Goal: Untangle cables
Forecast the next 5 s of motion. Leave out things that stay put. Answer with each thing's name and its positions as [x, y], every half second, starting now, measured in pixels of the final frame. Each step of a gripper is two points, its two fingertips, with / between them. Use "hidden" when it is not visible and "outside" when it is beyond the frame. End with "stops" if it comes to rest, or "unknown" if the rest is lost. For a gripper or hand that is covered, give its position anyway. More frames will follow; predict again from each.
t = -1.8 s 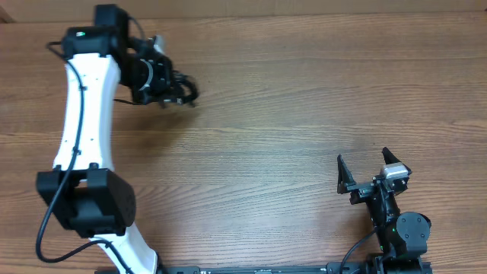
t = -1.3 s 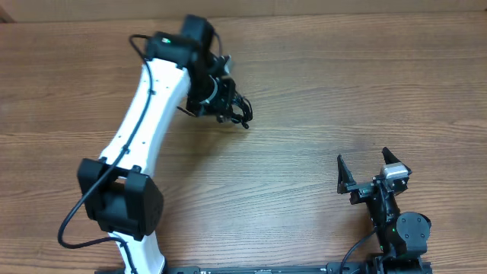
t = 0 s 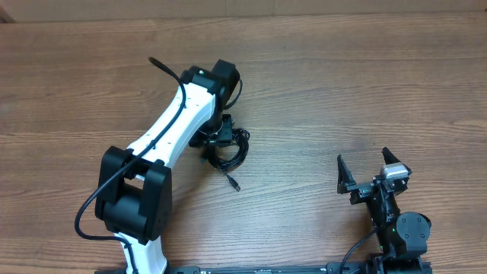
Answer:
black coiled cable bundle: [228, 151] [234, 151] [239, 151] [243, 149] [243, 142] [252, 139] [256, 128] [251, 116] stops
robot's left gripper: [201, 146]/[218, 145] [209, 147]/[218, 146] [219, 147]/[220, 147] [231, 136]/[232, 136] [239, 130]/[239, 130] [246, 128]/[246, 128] [256, 119]/[256, 119] [240, 105]/[240, 105] stops
robot's right gripper: [341, 158]/[382, 149] [341, 158]/[382, 149] [338, 159]/[378, 149] [345, 151]/[386, 137] [333, 122]/[369, 113] [305, 123]/[317, 123] [303, 113]/[309, 113] [301, 110]/[310, 109] [291, 117]/[301, 116] [277, 115]/[290, 112] [276, 115]/[291, 112]

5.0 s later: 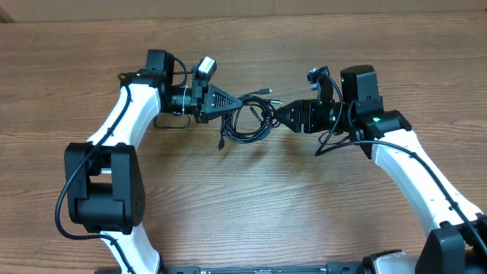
black coiled cable bundle: [249, 119] [248, 120] [244, 119] [244, 119] [249, 119] [264, 117] [287, 108] [304, 125] [305, 134] [304, 137] [303, 140]
robot's left gripper: [241, 103]/[241, 103] [241, 103]/[241, 103] [241, 103]/[241, 103] [241, 103]/[241, 102] [241, 102]/[241, 102] [234, 109]/[239, 92] [230, 124]/[245, 106] [227, 125]/[244, 108] [222, 127]/[241, 110] [233, 133]/[234, 132] [245, 132]/[246, 131]
robot's right gripper: [276, 115]/[291, 112] [267, 123]/[281, 120] [266, 122]/[274, 119] [264, 123]/[287, 118] [257, 124]/[260, 123] [277, 119]/[278, 119] [301, 102]/[302, 102] [315, 124]/[321, 123] [270, 150]/[294, 142] [303, 118]/[314, 118] [314, 139]/[319, 141]

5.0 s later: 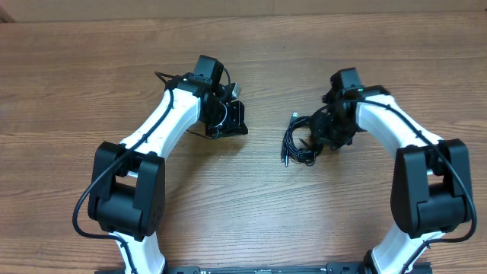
black coiled cable bundle: [303, 140] [290, 138] [278, 136] [279, 136] [261, 127] [237, 117] [225, 106] [209, 104] [212, 104] stops
robot's left gripper: [245, 132]/[246, 131] [244, 118]/[246, 118] [251, 114]/[264, 115] [263, 127]/[269, 128] [238, 129]/[238, 129] [227, 118]/[227, 118] [209, 114]/[209, 114] [205, 110]/[205, 110] stops
robot's right gripper: [314, 139]/[319, 141] [287, 143]/[291, 143] [302, 135]/[310, 138] [307, 141]/[316, 144] [299, 140]/[307, 143] [266, 137]/[272, 139] [242, 125]/[246, 126] [228, 124]/[231, 124] [218, 132]/[222, 132] [217, 130]/[220, 130] [226, 131]/[226, 131]

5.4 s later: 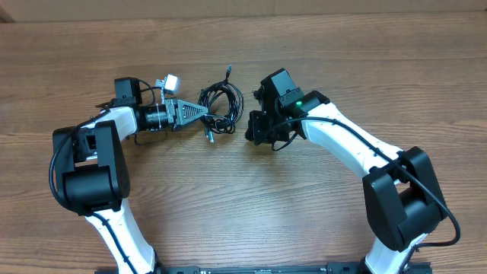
robot's left gripper: [207, 110]/[207, 110] [207, 110]/[207, 110] [207, 110]/[207, 110] [207, 110]/[207, 110] [207, 110]/[207, 110] [213, 118]/[213, 118] [211, 121]/[211, 121] stops
robot's right gripper: [250, 137]/[250, 137] [233, 131]/[241, 131] [231, 132]/[239, 132] [238, 127]/[242, 127] [238, 128]/[243, 128] [241, 126]/[246, 126] [245, 132]/[250, 133] [244, 131]/[249, 133] [248, 128]/[253, 129] [246, 130]/[252, 131] [245, 132]/[250, 133]

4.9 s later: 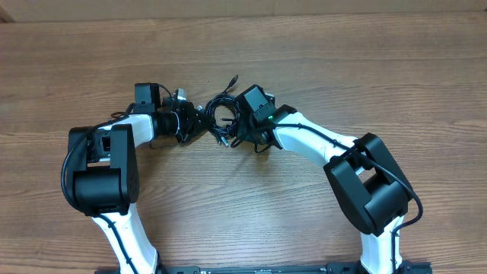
black coiled cable bundle: [225, 115] [227, 117] [218, 116] [209, 114] [212, 106] [214, 102] [215, 101] [214, 102] [209, 100] [201, 96] [203, 97]
robot's left gripper: [215, 122]/[215, 121] [214, 121]/[214, 121] [212, 123]/[212, 122] [197, 120]/[197, 120] [201, 110]/[201, 110] [202, 107]/[202, 107] [203, 106]/[203, 106] [202, 105]/[202, 105] [200, 105]/[200, 105] stops
robot's right gripper: [245, 132]/[250, 133] [247, 134]/[249, 134] [254, 135]/[258, 136] [255, 123]/[264, 124] [230, 127]/[239, 127] [235, 115]/[237, 116] [236, 118]/[238, 118] [236, 120]/[237, 120] [226, 121]/[230, 122] [219, 112]/[230, 115] [216, 113]/[229, 113]

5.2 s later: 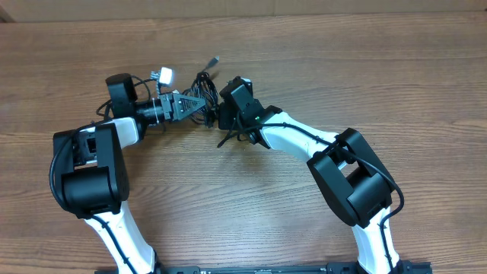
black coiled cable bundle: [204, 97] [219, 103] [217, 113] [209, 118] [206, 116] [213, 115] stops
robot's left gripper: [206, 102]/[206, 102] [212, 105]/[212, 105] [198, 123]/[198, 123] [191, 125]/[191, 125] [187, 117]/[187, 114] [202, 120]/[205, 112] [190, 129]/[201, 109] [195, 105]/[206, 102] [204, 118]/[215, 114] [205, 109]/[219, 96] [222, 107]/[222, 107]
robot's right gripper: [223, 115]/[232, 116] [254, 114]/[261, 115] [256, 117]/[261, 118] [250, 117]/[256, 119] [251, 112]/[260, 111] [241, 121]/[250, 119] [237, 124]/[247, 121] [240, 121]/[254, 119] [243, 117]/[256, 115] stops

